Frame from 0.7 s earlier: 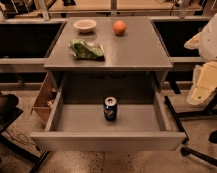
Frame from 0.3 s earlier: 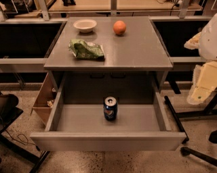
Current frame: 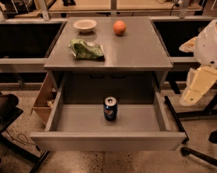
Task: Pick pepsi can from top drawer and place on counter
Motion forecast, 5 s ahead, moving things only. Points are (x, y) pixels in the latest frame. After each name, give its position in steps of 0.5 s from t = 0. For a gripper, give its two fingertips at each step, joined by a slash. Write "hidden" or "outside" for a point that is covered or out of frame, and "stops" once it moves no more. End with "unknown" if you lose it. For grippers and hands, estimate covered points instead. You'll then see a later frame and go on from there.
blue pepsi can: (111, 108) (111, 108) (111, 108) (111, 108) (111, 108) (111, 108) (111, 108) (111, 108) (111, 108) (108, 107) (109, 103)
white robot gripper: (182, 103)/(180, 49) (156, 108)/(159, 62) (134, 109)/(143, 70) (132, 106)/(143, 68) (126, 109)/(137, 72) (117, 114)/(127, 80) (111, 117)/(120, 85) (106, 118)/(114, 89) (101, 119)/(108, 94) (98, 112)/(103, 97) (99, 106)/(104, 93)

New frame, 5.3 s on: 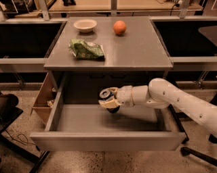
blue pepsi can: (110, 101) (124, 82) (134, 65) (135, 45) (135, 40) (135, 43) (135, 45) stops
white robot gripper: (99, 102)/(105, 90) (112, 83)/(120, 70) (123, 64)/(133, 51) (123, 43)/(135, 32) (123, 37)/(136, 28) (124, 39)/(137, 32) (125, 41)/(138, 35) (125, 41)/(139, 34) (125, 41)/(139, 34) (120, 48)/(143, 33) (118, 51)/(145, 33)

